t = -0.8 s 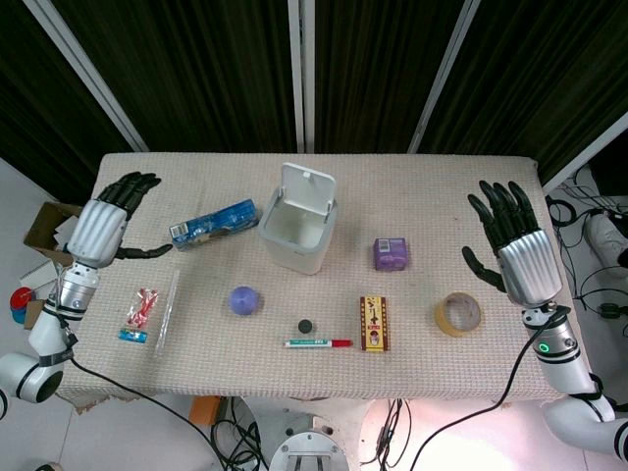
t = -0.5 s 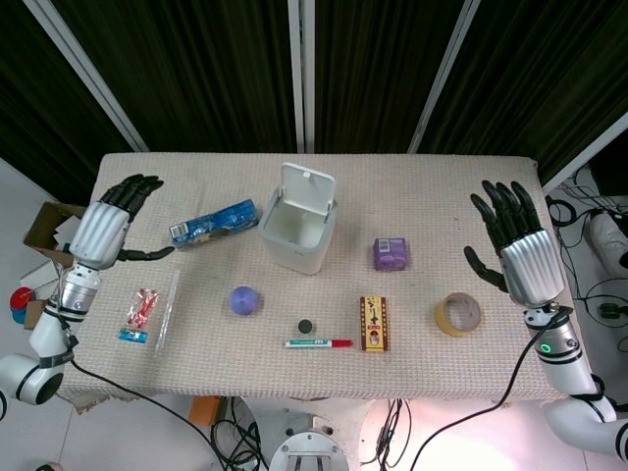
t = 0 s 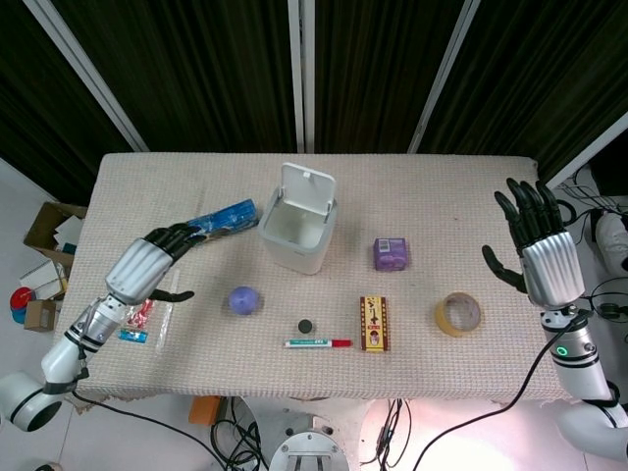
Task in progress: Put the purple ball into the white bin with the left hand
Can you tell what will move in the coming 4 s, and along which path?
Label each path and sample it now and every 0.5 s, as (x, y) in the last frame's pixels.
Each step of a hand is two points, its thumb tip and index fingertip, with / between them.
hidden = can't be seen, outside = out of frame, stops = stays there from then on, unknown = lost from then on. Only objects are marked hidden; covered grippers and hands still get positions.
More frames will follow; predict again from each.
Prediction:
purple ball: (243, 300) (243, 300) (243, 300) (245, 300) (223, 279) (220, 242) (272, 212) (289, 230) (288, 235)
left robot hand: (193, 293)/(205, 237) (221, 313)/(246, 270) (235, 320)/(261, 287) (239, 317)/(260, 289) (222, 294)/(237, 265) (222, 258)/(235, 226) (271, 230)/(287, 197) (282, 236)/(308, 184) (216, 274)/(229, 208)
right robot hand: (485, 246)/(496, 193) (509, 255)/(527, 200) (521, 257)/(542, 203) (528, 256)/(548, 202) (544, 277)/(559, 224) (555, 302)/(563, 250) (556, 304)/(564, 252) (562, 298)/(573, 247) (573, 311)/(587, 260)

